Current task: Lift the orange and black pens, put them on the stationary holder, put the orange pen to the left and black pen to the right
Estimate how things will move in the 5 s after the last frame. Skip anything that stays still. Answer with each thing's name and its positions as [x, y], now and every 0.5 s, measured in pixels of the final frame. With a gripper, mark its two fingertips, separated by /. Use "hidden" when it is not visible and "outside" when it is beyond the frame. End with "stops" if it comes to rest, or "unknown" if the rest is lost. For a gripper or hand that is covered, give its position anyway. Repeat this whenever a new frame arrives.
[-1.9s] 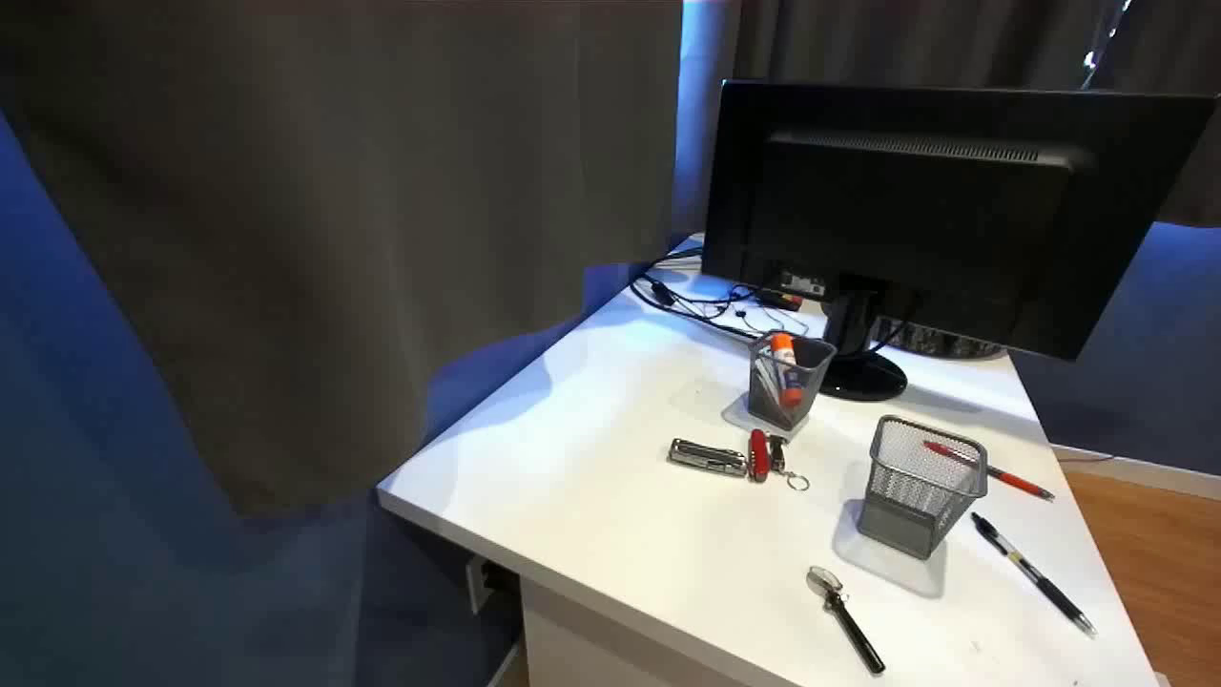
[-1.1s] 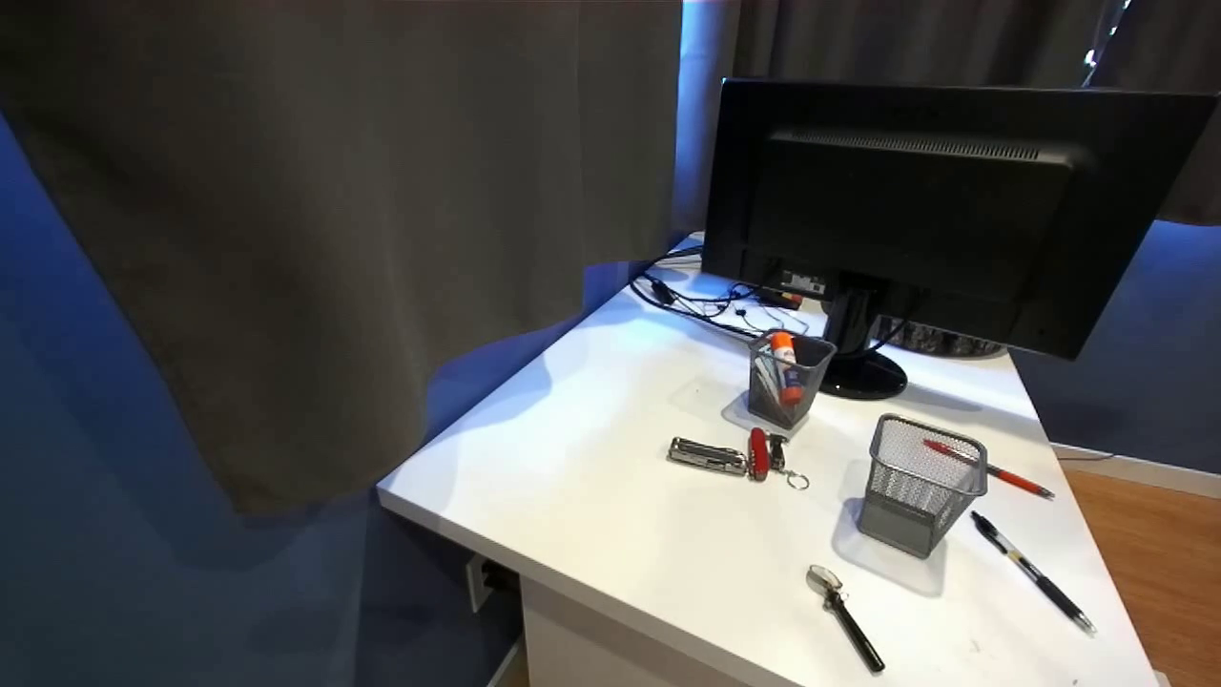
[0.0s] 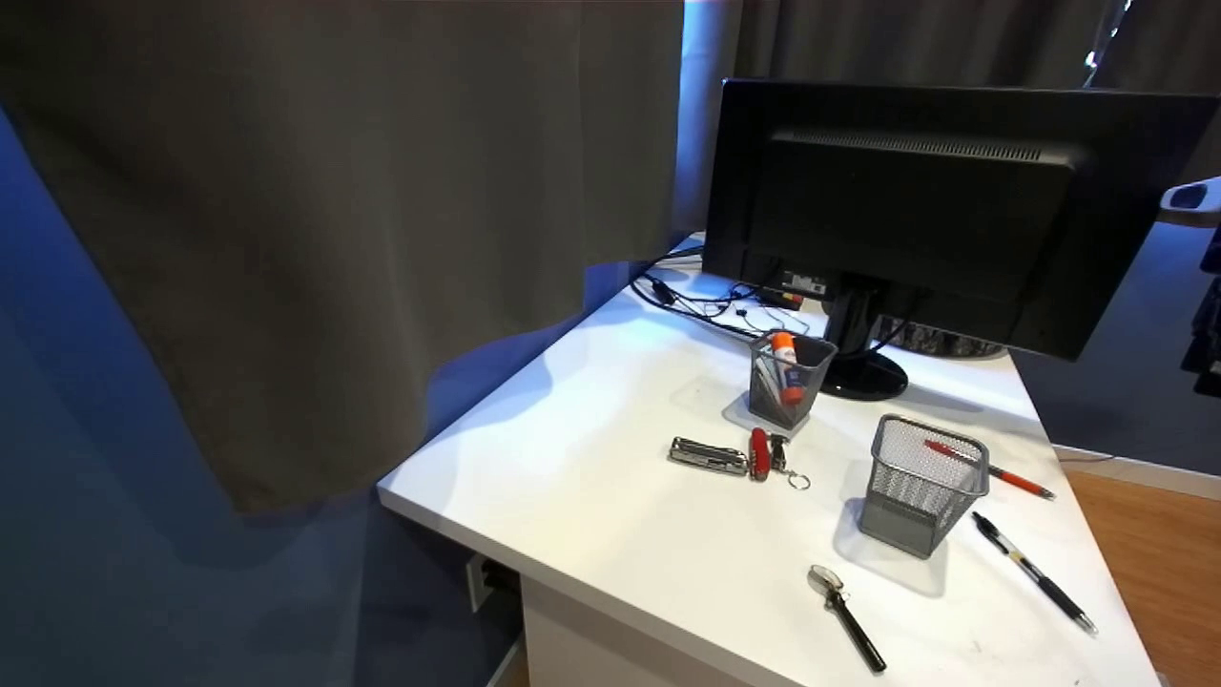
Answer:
gripper: [1195, 372]/[1209, 394] [1181, 373]/[1197, 396] [1125, 402]/[1139, 433] [1077, 428]/[1087, 461] [1054, 431]/[1063, 457] [1033, 443]/[1042, 468] [1020, 448]/[1030, 477] [1016, 454]/[1025, 485] [1012, 462]/[1015, 486] [1007, 472]/[1008, 480] [1003, 462]/[1003, 466]

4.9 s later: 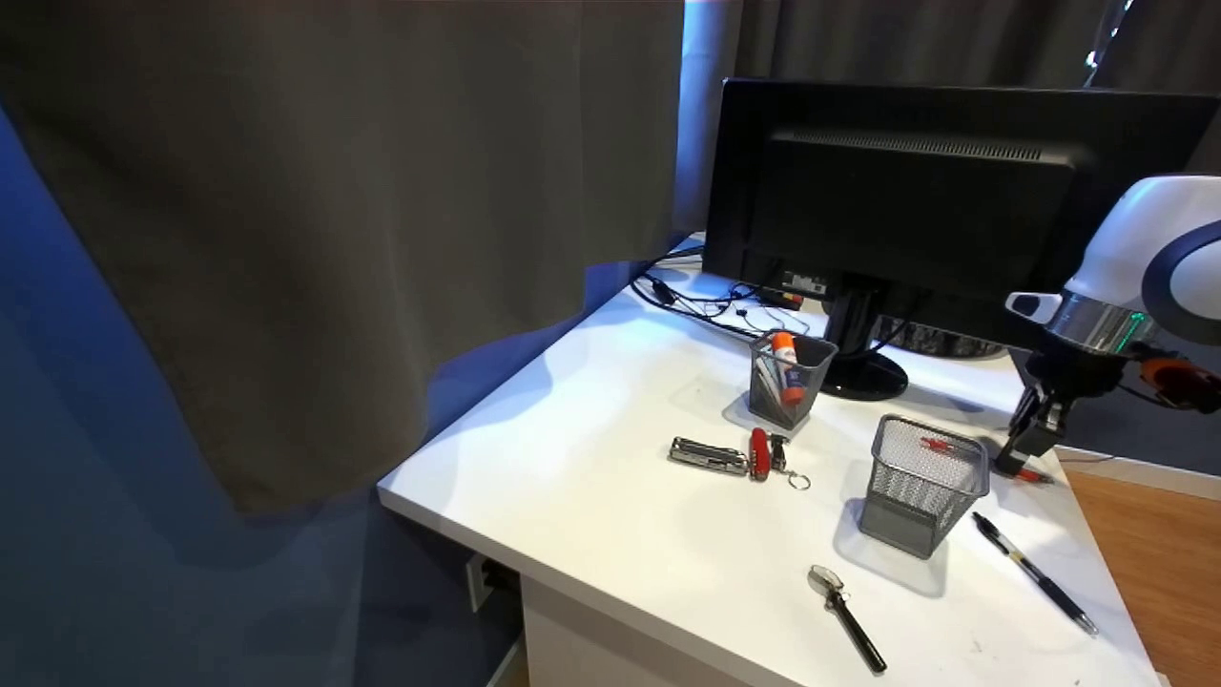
orange pen: [986, 460] [976, 422] [968, 417] [962, 413] [956, 412] [956, 420] [954, 427] [944, 430] [935, 433] stops
gripper: [1005, 469]/[1005, 473] [998, 431]/[999, 436] [984, 405]/[987, 409] [982, 410]/[986, 414] [979, 419]/[983, 423] [980, 426]/[984, 430] [978, 434]/[982, 438] [970, 436]/[973, 440] [957, 439]/[961, 443] [956, 423]/[968, 440] [1003, 397]/[1026, 424]

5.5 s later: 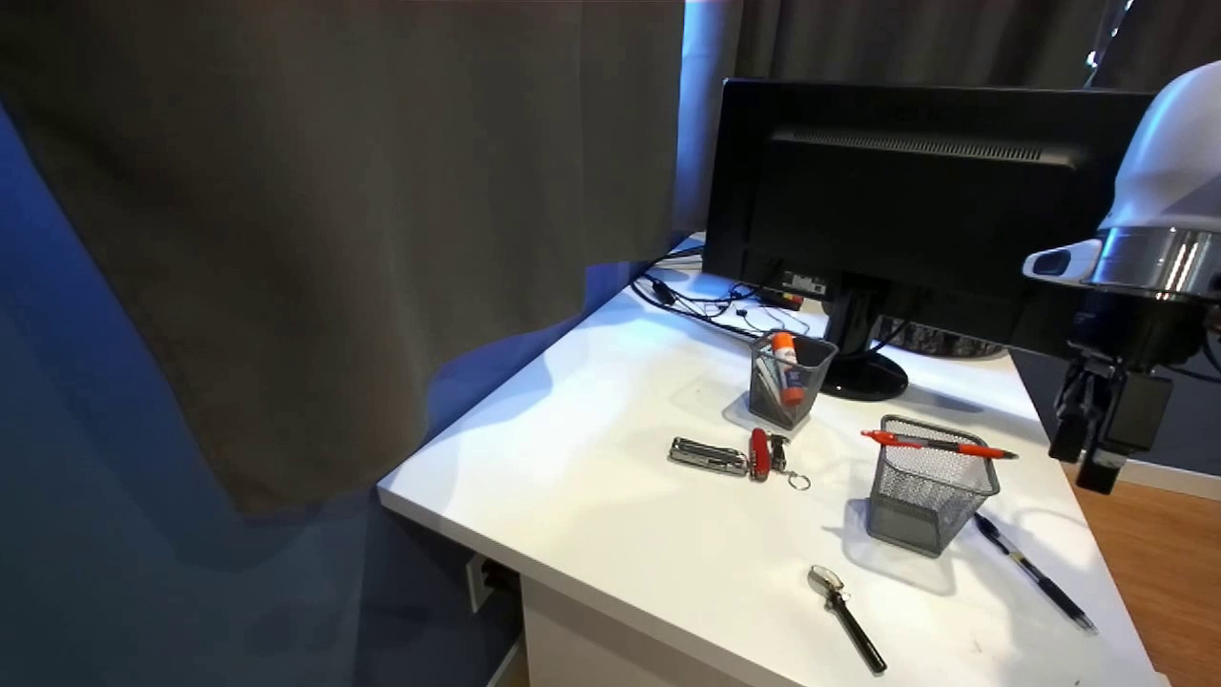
black pen: [1032, 572] [1032, 572] [1032, 572] [1032, 572] [1032, 572] [1031, 574] [1064, 558] [1115, 534] [1123, 492] [1088, 437] [1030, 415]
gripper: [1063, 460]/[1090, 488] [1058, 499]/[1075, 533] [1068, 537]/[1070, 572] [1067, 553]/[1065, 588] [1057, 565]/[1048, 594] [1052, 584]/[1047, 593] [1071, 588]/[1069, 594] [1171, 572]/[1172, 579] [1166, 487]/[1171, 495] [1113, 439]/[1121, 447] [1051, 406]/[1059, 413]

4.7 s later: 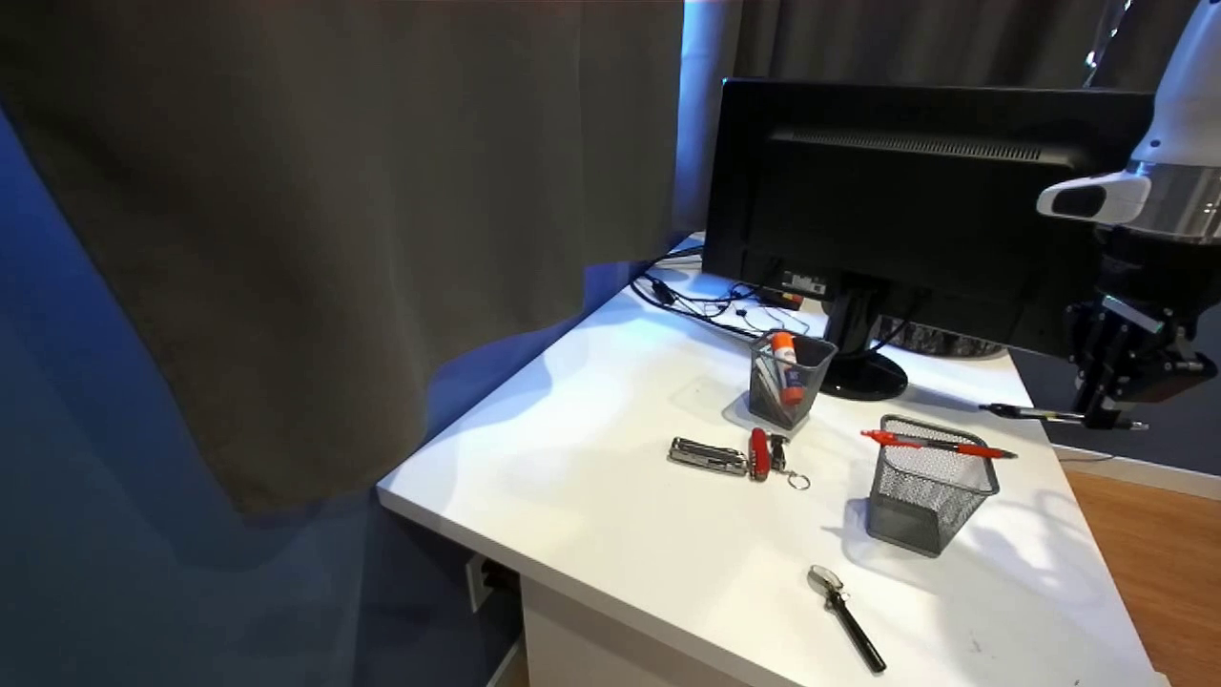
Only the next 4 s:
black pen: [1063, 416] [1001, 415] [971, 416] [957, 420] [943, 423] [933, 425] stops
gripper: [1085, 418]/[1094, 425] [1020, 410]/[1028, 417] [977, 420]/[984, 426] [961, 419]/[967, 425] [963, 426]/[970, 432] [955, 428]/[962, 433] [951, 426]/[967, 440] [939, 404]/[979, 437] [949, 364]/[991, 399]

